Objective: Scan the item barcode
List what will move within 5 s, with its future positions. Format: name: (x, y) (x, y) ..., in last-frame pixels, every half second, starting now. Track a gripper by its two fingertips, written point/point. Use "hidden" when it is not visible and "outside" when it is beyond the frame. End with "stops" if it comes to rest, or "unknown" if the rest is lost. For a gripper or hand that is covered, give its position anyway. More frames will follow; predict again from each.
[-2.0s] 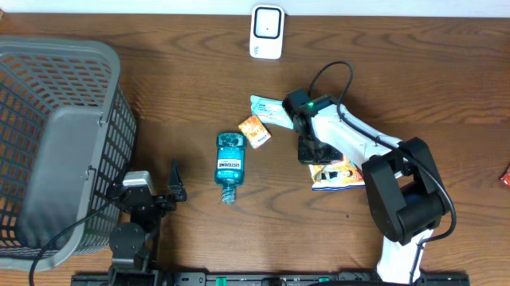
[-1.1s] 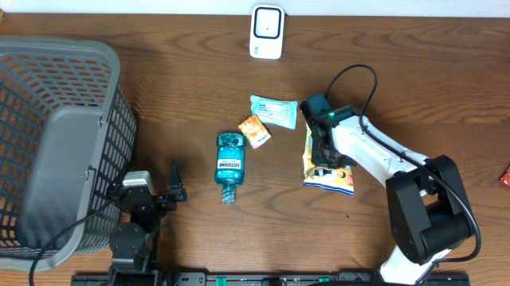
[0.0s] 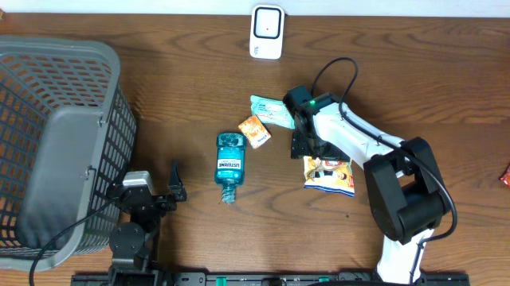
yellow snack bag: (328, 153) (311, 154) (288, 156) (265, 157) (255, 153) (253, 154) (251, 156) (274, 124) (302, 66) (308, 34) (304, 22)
robot's right gripper: (304, 155)/(340, 158) (319, 160)/(320, 160) (276, 174)/(277, 174) (260, 168)/(260, 168) (252, 166)/(251, 166) (250, 168)/(249, 167) (248, 169)/(248, 168) (275, 150)/(275, 150) (305, 76)/(306, 75) (302, 34)/(303, 33) (298, 16)/(299, 15)

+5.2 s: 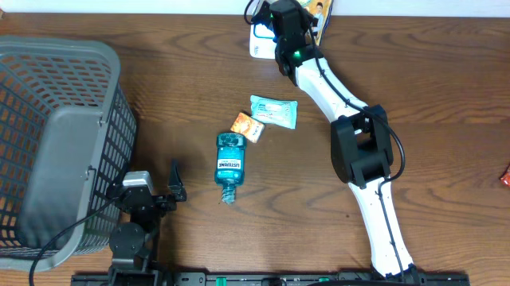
yellow snack bag: (303, 17) (320, 34) hidden hidden (505, 139) (504, 143) stops
robot's right gripper: (296, 11)/(296, 10) (310, 33)/(310, 32) (427, 90)/(428, 89) (507, 135)/outside outside (471, 57)/outside (394, 91)/(437, 109) (320, 123)/(355, 126) (256, 128)/(285, 124) (251, 122)/(278, 124) (244, 124)/(268, 130)

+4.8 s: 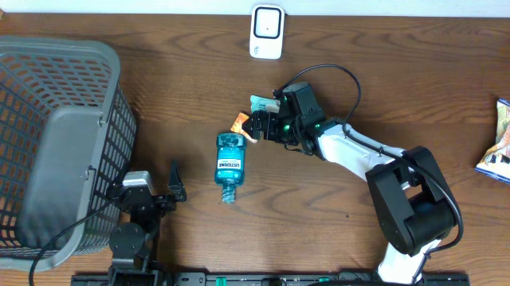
small orange packet: (247, 127) (247, 127) (246, 127) (278, 143) (292, 146) (299, 142) (295, 143) (291, 141) (307, 121) (312, 75) (285, 37)
robot's right gripper: (243, 126)/(270, 131) (244, 125)/(263, 131) (255, 131)/(255, 131) (291, 146)/(291, 146) (307, 147)/(307, 147) (309, 145)/(309, 145) (304, 152)/(304, 152) (304, 147)/(304, 147) (317, 133)/(317, 133) (322, 67)/(322, 67) (281, 41)/(281, 41)

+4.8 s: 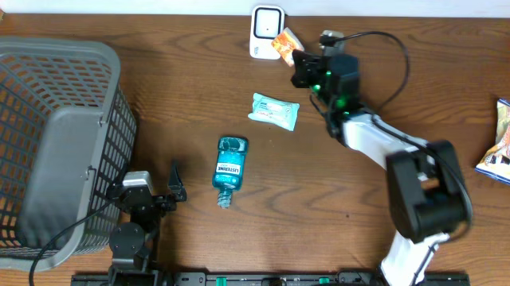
small orange packet: (288, 46) (280, 23) (281, 17) (290, 29) (483, 137) (453, 122) hidden hidden (450, 127) hidden hidden
robot's right gripper: (294, 51)/(294, 51) (279, 17)/(279, 17) (285, 19)/(285, 19) (355, 40)/(355, 40) (483, 111)/(483, 111) (463, 103)/(497, 130) (327, 66)/(362, 78) (353, 97)/(356, 98) (434, 113)/(434, 113) (435, 127)/(435, 128) (474, 139)/(476, 142)

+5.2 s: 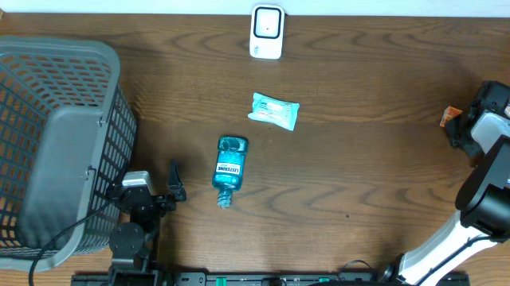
yellow snack bag: hidden (504, 143) (504, 143) (504, 143) (504, 143) (504, 143) (504, 144) (505, 148) (506, 153) stops
small orange packet: (456, 120) (455, 118) (455, 118) (455, 118) (455, 118) (455, 118) (455, 118) hidden (488, 133) stops
robot's right gripper: (465, 136)/(466, 138) (458, 94)/(458, 94) (462, 112)/(462, 112) (457, 87)/(457, 87) (452, 102)/(452, 102) (463, 103)/(463, 103) (452, 106)/(452, 106) (465, 115)/(470, 119) (318, 70)/(348, 68) (257, 118)/(278, 91) (265, 121)/(280, 100)

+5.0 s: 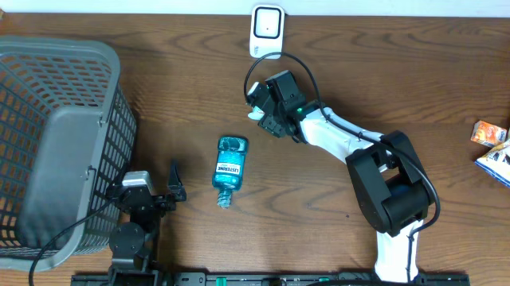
light teal wipes pack: (274, 110) hidden hidden (276, 135) (274, 162) (273, 166) (266, 151) (257, 100) (259, 30) (257, 15) (257, 10)
robot's right gripper: (265, 121)/(280, 100) (258, 124)/(276, 97) (280, 106)/(283, 102) (270, 140)/(270, 140) (270, 160)/(270, 160) (270, 160)/(270, 160) (265, 150)/(265, 150) (247, 85)/(247, 85) (263, 30)/(263, 30) (256, 15)/(256, 15) (256, 20)/(256, 20)

